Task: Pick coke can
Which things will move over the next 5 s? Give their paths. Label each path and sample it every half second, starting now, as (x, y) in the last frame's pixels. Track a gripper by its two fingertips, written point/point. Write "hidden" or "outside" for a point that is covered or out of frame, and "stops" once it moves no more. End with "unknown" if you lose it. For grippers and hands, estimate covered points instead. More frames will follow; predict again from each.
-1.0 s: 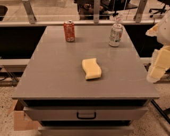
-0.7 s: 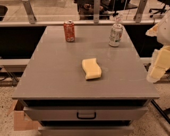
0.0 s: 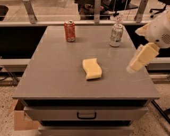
white robot gripper with yellow fingers: (129, 70)/(136, 32) (114, 59)/(128, 28) (104, 50)/(122, 24) (100, 51)/(119, 25) (91, 51)/(108, 27) (81, 49)/(97, 28) (72, 48)/(88, 29) (67, 44)/(85, 27) (64, 40)/(83, 24) (61, 36)/(80, 23) (61, 32)/(74, 24)

